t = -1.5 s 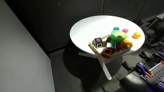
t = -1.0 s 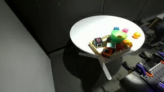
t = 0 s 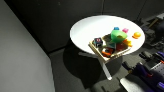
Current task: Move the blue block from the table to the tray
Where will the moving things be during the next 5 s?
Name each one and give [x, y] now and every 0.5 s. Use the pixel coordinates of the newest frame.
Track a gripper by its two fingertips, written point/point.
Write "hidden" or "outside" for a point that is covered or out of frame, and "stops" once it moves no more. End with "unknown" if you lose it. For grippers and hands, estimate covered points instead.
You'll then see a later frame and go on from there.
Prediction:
gripper: outside [144, 1]/[134, 3] [140, 4]/[131, 6] [138, 7]/[129, 8] [138, 10]/[129, 11] [138, 10]/[129, 12] [138, 12]/[129, 13] [136, 16]/[128, 17] [134, 21]/[125, 23] [132, 24]/[124, 26] [129, 25]/[121, 27]

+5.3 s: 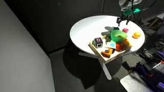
blue block: [116, 29] [116, 29] [116, 29] [116, 29] [116, 29] [118, 28] [120, 24] [124, 21] [127, 20] [126, 22] [126, 22]
gripper: [127, 25]/[119, 26] [123, 25]/[116, 27] [122, 26]/[115, 27] [120, 27]/[113, 28] [119, 29]/[114, 30] [119, 28]/[116, 28] [122, 23]/[118, 24] [126, 20]/[122, 22] [129, 19]/[125, 20] [128, 20]/[124, 22] [128, 21]/[125, 23]

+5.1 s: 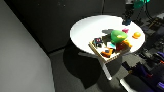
blue block: [127, 22] [127, 22] [124, 23] [119, 24] [117, 26] [114, 28] [112, 30] [111, 33] [111, 36] [111, 39] [111, 41]
gripper: [128, 21]/[125, 23] [128, 21]/[125, 23] [126, 22]/[123, 24] [121, 23]/[118, 25] [118, 23]/[116, 26] [115, 26]/[114, 29] [112, 28]/[111, 31] [111, 30]/[110, 34] [111, 34]/[111, 38] [112, 37]/[111, 41] [112, 37]/[111, 42]

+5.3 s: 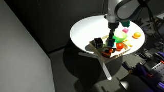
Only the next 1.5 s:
gripper: [113, 35]/[111, 41] [113, 31]/[111, 36] [118, 26]/[113, 31] [123, 22]/[117, 26]

